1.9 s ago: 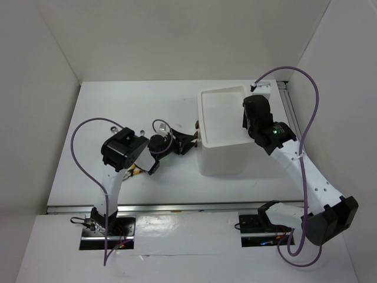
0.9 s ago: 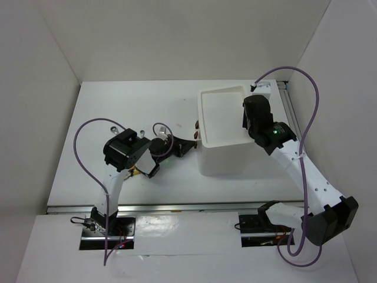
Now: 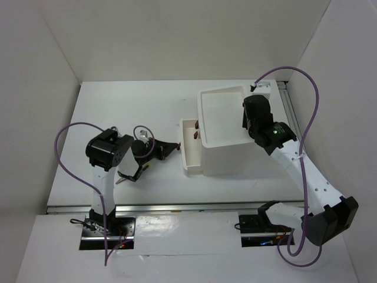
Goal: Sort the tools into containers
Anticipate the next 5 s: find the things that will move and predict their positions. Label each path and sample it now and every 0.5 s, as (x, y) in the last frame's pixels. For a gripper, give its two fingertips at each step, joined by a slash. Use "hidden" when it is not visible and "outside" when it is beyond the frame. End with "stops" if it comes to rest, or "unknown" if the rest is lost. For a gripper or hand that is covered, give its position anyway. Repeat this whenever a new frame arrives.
white drawer with brown knob: (201, 146) (192, 147) stops
small silver wrench: (139, 142) (139, 142) (139, 142) (139, 142) (139, 142) (142, 136) (145, 130) (172, 125) (187, 139) (189, 144) (189, 144)
robot's left gripper: (176, 145)/(176, 145) (163, 142)/(163, 142) (150, 120)/(156, 109) (130, 132)/(143, 126) (132, 144)/(142, 141) (140, 142)/(141, 142) (143, 139)/(143, 139) (174, 119)/(174, 119) (168, 127)/(180, 123) (113, 149)/(124, 140) (114, 155)/(125, 147)
robot's right gripper: (249, 116)/(255, 117) (249, 116)/(255, 117) (249, 116)/(255, 117) (247, 116)/(260, 117) (250, 115)/(265, 116) stops

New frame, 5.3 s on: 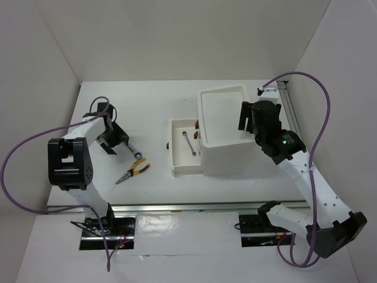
white drawer with brown knob: (190, 147) (190, 147) (190, 147) (190, 147) (190, 147) (190, 147) (190, 147) (190, 147) (190, 147) (195, 147) (207, 147)
large silver wrench: (125, 143) (123, 143) (124, 143) (124, 142) (129, 137) (149, 121) (177, 118) (184, 135) (186, 146) (192, 151) (203, 151)
robot's left gripper: (116, 153)/(126, 145) (125, 147)/(134, 138) (121, 152)/(130, 144) (125, 146)/(125, 145) (129, 144)/(129, 144) (144, 123)/(144, 123) (178, 119)/(178, 119) (183, 137)/(184, 137) (166, 131)/(177, 130) (162, 145)/(162, 145) (183, 145)/(183, 145)

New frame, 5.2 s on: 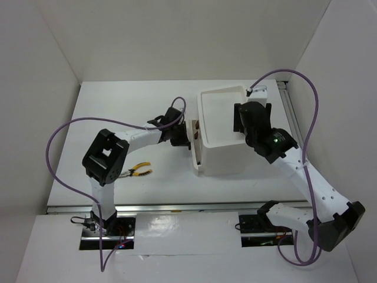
white drawer with brown knob: (211, 147) (218, 146) stops
yellow-handled pliers: (134, 171) (134, 171) (134, 171) (134, 171) (134, 171) (134, 171) (134, 171) (134, 171) (134, 171) (141, 166) (151, 137)
robot's left gripper: (190, 145)/(190, 145) (197, 147)/(197, 147) (194, 147)/(197, 146) (139, 130)/(157, 123) (122, 171)/(139, 162) (133, 183)/(146, 171) (140, 186)/(149, 174) (141, 183)/(149, 170) (138, 183)/(145, 170) (147, 177)/(147, 177) (149, 148)/(149, 148)
robot's right gripper: (241, 119)/(259, 119) (249, 116)/(255, 116) (249, 116)/(255, 116) (245, 114)/(263, 116) (247, 112)/(270, 115) (243, 113)/(267, 115) (238, 115)/(262, 116) (235, 116)/(260, 116) (236, 116)/(260, 116) (237, 115)/(262, 115) (241, 115)/(266, 115)

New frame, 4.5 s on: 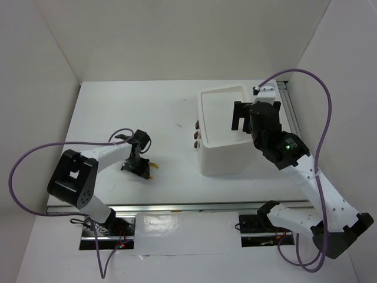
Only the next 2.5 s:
yellow-handled pliers: (141, 169) (147, 140) (198, 111) (223, 109) (226, 110) (227, 110)
robot's left gripper: (147, 178)/(147, 178) (148, 151)/(148, 151) (195, 124)/(195, 124) (212, 115)/(226, 112) (167, 120)/(184, 117) (97, 152)/(116, 147)
robot's right gripper: (237, 115)/(262, 115) (240, 115)/(265, 115) (248, 112)/(274, 116) (252, 106)/(278, 112) (259, 107)/(286, 113) (282, 121)/(309, 129)

